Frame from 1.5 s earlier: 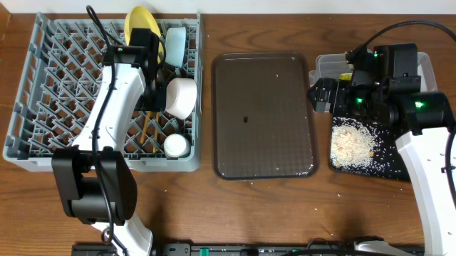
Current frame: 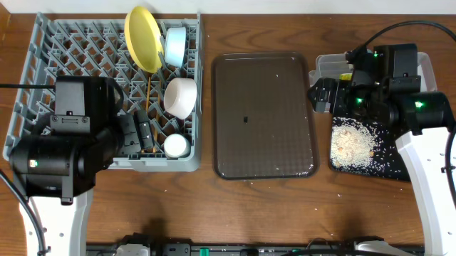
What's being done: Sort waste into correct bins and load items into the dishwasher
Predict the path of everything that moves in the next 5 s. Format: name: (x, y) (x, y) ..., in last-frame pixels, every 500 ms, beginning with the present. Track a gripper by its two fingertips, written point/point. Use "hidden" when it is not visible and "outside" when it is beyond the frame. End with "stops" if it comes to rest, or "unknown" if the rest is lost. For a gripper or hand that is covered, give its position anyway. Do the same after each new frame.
robot's left gripper: (102, 133)/(146, 126) (89, 109)/(133, 100) (92, 128)/(133, 120) (108, 144)/(145, 137) (111, 150)/(147, 142) stops
robot's right gripper: (309, 93)/(344, 97) (309, 93)/(344, 97) (309, 93)/(344, 97) (309, 93)/(344, 97) (309, 93)/(344, 97) (309, 93)/(344, 97) (309, 93)/(344, 97) (325, 91)/(365, 87) (333, 127)/(376, 119) (325, 147)/(364, 140) (324, 149)/(364, 142)

